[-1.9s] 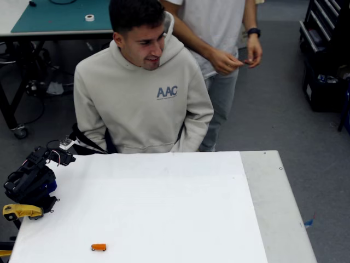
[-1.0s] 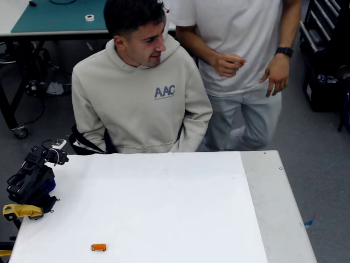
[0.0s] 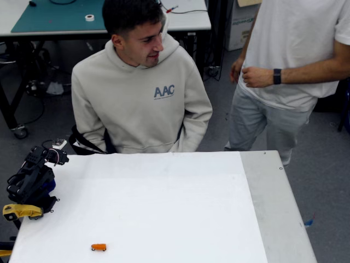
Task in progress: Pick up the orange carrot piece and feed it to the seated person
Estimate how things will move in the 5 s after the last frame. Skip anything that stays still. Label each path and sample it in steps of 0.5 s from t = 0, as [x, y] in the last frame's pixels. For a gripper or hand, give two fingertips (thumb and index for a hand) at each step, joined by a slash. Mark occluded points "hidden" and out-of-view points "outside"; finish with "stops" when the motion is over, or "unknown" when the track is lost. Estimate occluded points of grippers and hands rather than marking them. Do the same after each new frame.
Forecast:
standing person's left hand (as seen in image): [237, 80]/[234, 83] [216, 82]/[215, 87] [248, 69]/[250, 75] [264, 52]/[270, 60] [287, 49]/[297, 53] [326, 60]/[333, 63] outside outside outside outside outside
standing person's right hand (as seen in image): [243, 70]/[243, 77] [275, 72]/[277, 82] [278, 65]/[279, 73] [272, 37]/[273, 51] [280, 30]/[283, 44] [315, 41]/[322, 52] outside outside outside outside outside
gripper: [67, 161]/[67, 161] [67, 161]/[67, 161] [67, 161]/[67, 161] [68, 157]/[68, 157] [82, 156]/[82, 156] [101, 172]/[101, 172] [106, 197]/[106, 197] [101, 222]/[101, 222] [97, 244]/[97, 244] stops

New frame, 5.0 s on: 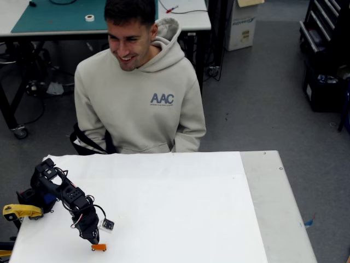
orange carrot piece: [99, 247] [99, 247] [99, 247] [99, 247] [99, 250] [99, 251] [101, 244] [103, 236] [110, 215] [121, 172] [116, 122]
gripper: [99, 243]/[99, 243] [100, 243]/[95, 254] [97, 243]/[92, 255] [96, 242]/[92, 251] [102, 248]/[99, 254] [98, 246]/[96, 252] [97, 245]/[96, 248] [101, 242]/[100, 245] [108, 213]/[107, 215] [119, 172]/[118, 174] [117, 125]/[116, 128]

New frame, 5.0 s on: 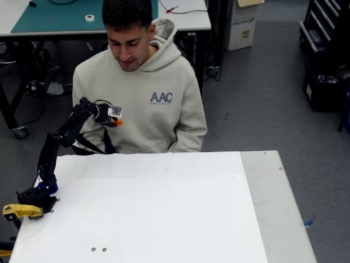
orange carrot piece: [116, 122] [109, 98] [91, 86] [78, 82] [78, 82] [102, 83] [119, 77] [120, 73] [118, 69] stops
black computer mouse: hidden hidden hidden hidden hidden hidden [51, 261] [49, 255] [49, 252] [53, 249] [57, 248]
foreground hand with painted nails: outside outside outside outside outside outside [66, 251]/[43, 262] [63, 245]/[39, 259] [61, 240]/[41, 255] [65, 237]/[45, 252] [69, 236]/[50, 250]
gripper: [117, 125]/[116, 128] [110, 96]/[110, 99] [92, 84]/[92, 87] [79, 80]/[80, 83] [81, 80]/[82, 83] [105, 80]/[105, 83] [119, 74]/[120, 76] [120, 69]/[120, 71] [117, 65]/[118, 66] stops

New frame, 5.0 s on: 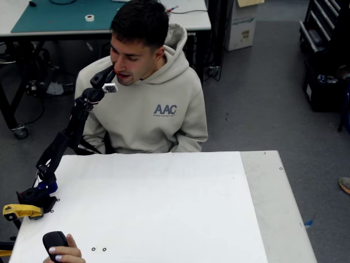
orange carrot piece: [118, 70] [120, 70] [117, 87] [120, 139] [129, 243] [138, 206] [147, 170] [156, 133] hidden hidden hidden
black computer mouse: [57, 248] [59, 248] [61, 250] [58, 250] [50, 249] [51, 252] [53, 255] [55, 258] hidden hidden hidden
seated person's hand: outside outside outside outside [145, 182]/[149, 189] [149, 165]/[150, 172] [152, 148]/[151, 154] [155, 131]/[152, 137] outside outside outside
foreground hand with painted nails: [69, 236]/[50, 250] [70, 238]/[54, 251] [70, 243]/[55, 250] [66, 246]/[54, 249] [59, 243]/[49, 245] [59, 246]/[51, 249] [60, 249]/[53, 253] [61, 252]/[55, 256] outside outside outside
gripper: [117, 65]/[118, 67] [119, 66]/[119, 68] [118, 66]/[119, 68] [118, 66]/[120, 69] [119, 67]/[119, 67] [113, 64]/[113, 64] [114, 66]/[114, 66] [120, 85]/[120, 85] [114, 99]/[114, 99] [101, 116]/[101, 116] [86, 143]/[86, 143]

